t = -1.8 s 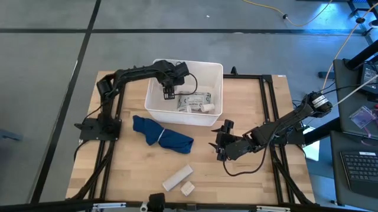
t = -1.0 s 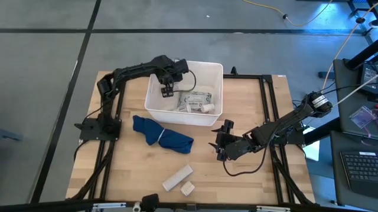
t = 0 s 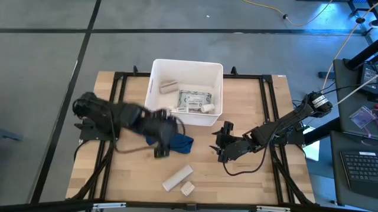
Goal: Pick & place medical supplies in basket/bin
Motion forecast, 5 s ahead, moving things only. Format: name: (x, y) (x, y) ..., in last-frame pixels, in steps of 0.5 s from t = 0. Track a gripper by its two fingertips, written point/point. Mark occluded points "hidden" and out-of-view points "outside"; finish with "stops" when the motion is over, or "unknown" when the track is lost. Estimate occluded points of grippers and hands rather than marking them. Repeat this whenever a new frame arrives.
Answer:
long wrapped bandage roll: (178, 178) (178, 178) hidden hidden hidden hidden hidden hidden hidden (175, 89) (171, 97)
robot's left gripper: (171, 129)/(173, 144) (171, 157)/(176, 170) (176, 173)/(182, 185) (175, 175)/(180, 187) (175, 175)/(180, 187) (175, 175)/(180, 186) (175, 175)/(177, 181) (170, 124)/(172, 129) (168, 82)/(170, 88) (169, 88)/(170, 93) (167, 94)/(167, 98)
robot's right gripper: (210, 145)/(212, 133) (210, 150)/(212, 138) (212, 154)/(213, 143) (213, 161)/(214, 149) (214, 161)/(215, 149) (213, 161)/(214, 149) (213, 162)/(214, 150) (212, 163)/(213, 151) (208, 158)/(208, 146) (209, 155)/(211, 144) (209, 154)/(211, 143)

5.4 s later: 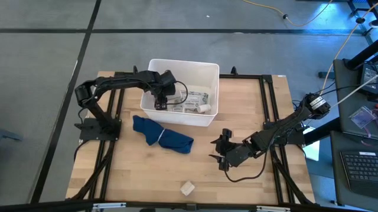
robot's left gripper: (165, 95)/(166, 100) (163, 94)/(164, 101) (168, 88)/(169, 95) (184, 117)/(183, 126) (195, 154)/(194, 164) (193, 182)/(192, 192) (188, 180)/(189, 189) (183, 186)/(184, 195) (183, 188)/(183, 191) (179, 147)/(179, 149) (170, 89)/(170, 90)

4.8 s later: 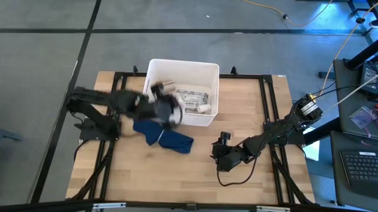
robot's left gripper: (177, 103)/(178, 105) (166, 90)/(166, 91) (165, 91)/(165, 92) (165, 89)/(165, 93) (163, 81)/(164, 85) (146, 95)/(146, 98) (144, 101)/(145, 103) (148, 105)/(148, 108) (147, 104)/(147, 106) (147, 101)/(148, 103) (149, 104)/(150, 106)
robot's right gripper: (210, 155)/(212, 144) (210, 154)/(212, 143) (209, 151)/(211, 141) (209, 151)/(211, 141) (212, 149)/(214, 137) (225, 144)/(223, 132) (229, 133)/(227, 122) (229, 131)/(228, 120) (230, 132)/(228, 121) (230, 132)/(228, 121) (228, 128)/(228, 117)

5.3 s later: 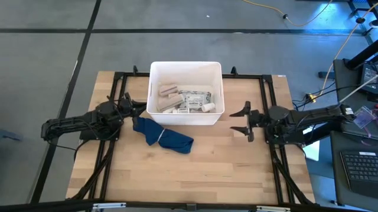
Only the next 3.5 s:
robot's right gripper: (229, 127)/(229, 116) (233, 125)/(233, 113) (233, 121)/(235, 110) (237, 125)/(237, 115) stops

